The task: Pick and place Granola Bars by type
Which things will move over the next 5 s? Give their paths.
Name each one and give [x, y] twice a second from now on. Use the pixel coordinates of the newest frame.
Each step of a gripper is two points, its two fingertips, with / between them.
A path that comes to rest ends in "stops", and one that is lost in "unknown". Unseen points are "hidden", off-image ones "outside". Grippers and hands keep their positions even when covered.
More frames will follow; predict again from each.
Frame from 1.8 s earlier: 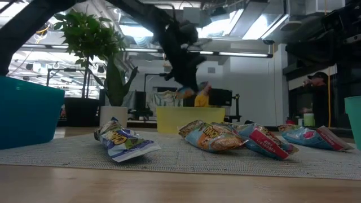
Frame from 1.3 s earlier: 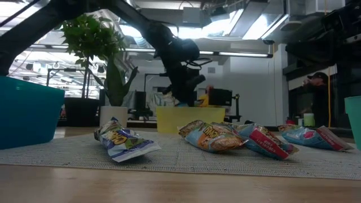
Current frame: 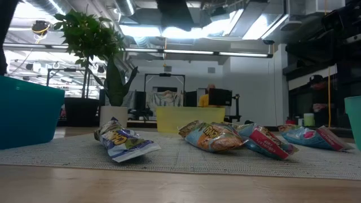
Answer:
purple snack packet: [124, 141] [124, 141] [124, 141] [124, 141] [124, 141] [124, 141] [127, 141] [132, 129] [134, 112] hidden hidden
robot's left gripper: [188, 31]/[190, 26] [149, 11]/[145, 2] [130, 28]/[118, 21] [129, 55]/[113, 51] [143, 99]/[108, 99] [134, 129]/[95, 128] [124, 145]/[88, 146] [125, 132]/[108, 133] [143, 62]/[139, 61] outside outside

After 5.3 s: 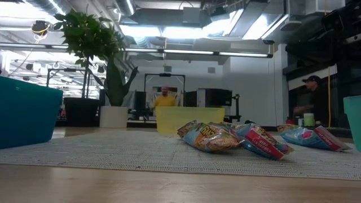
robot's left gripper: outside outside outside outside outside outside outside outside [123, 17]/[123, 17] [95, 48]/[95, 48] [87, 53]/[87, 53]

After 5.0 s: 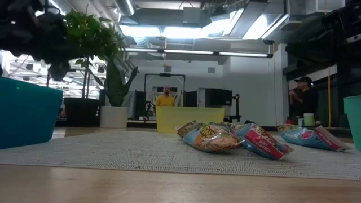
robot's left gripper: [87, 53]/[87, 53] [80, 48]/[80, 48] [91, 48]/[91, 48] [91, 52]/[91, 52] stops
robot's right gripper: [283, 46]/[282, 47] [283, 47]/[282, 47] [283, 47]/[282, 47] [283, 47]/[282, 47] [283, 47]/[282, 47] [283, 47]/[282, 47] [283, 44]/[282, 45] [283, 41]/[282, 42] [293, 14]/[288, 21] [265, 12]/[261, 35] [238, 64]/[246, 78]

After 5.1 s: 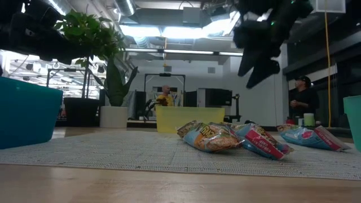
blue and pink snack packet: [235, 130] [235, 130] [235, 130] [235, 130] [237, 122] [240, 110] [258, 65] hidden hidden hidden hidden
robot's right gripper: [237, 73]/[245, 85] [234, 105]/[244, 112] [218, 113]/[229, 117] [223, 124]/[233, 125] [223, 129]/[229, 128] [229, 122]/[229, 123] [246, 71]/[247, 72] [267, 10]/[267, 11] outside outside outside

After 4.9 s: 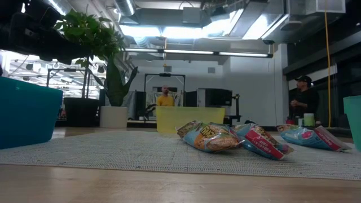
robot's right gripper: outside outside outside outside outside [314, 10]/[308, 24] [277, 23]/[281, 35] [260, 36]/[273, 54] [270, 102]/[286, 103] [278, 125]/[292, 122] [286, 139]/[297, 138]

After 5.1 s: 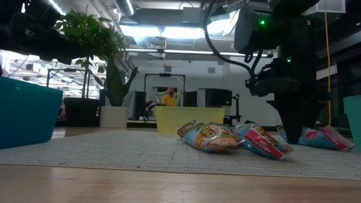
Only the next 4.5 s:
blue and pink snack packet: [315, 138] [289, 97] [257, 30] hidden hidden hidden hidden hidden hidden hidden
robot's right gripper: [288, 139]/[296, 138] [267, 102]/[268, 102] [242, 37]/[243, 37] outside/[262, 1] outside outside outside outside outside outside

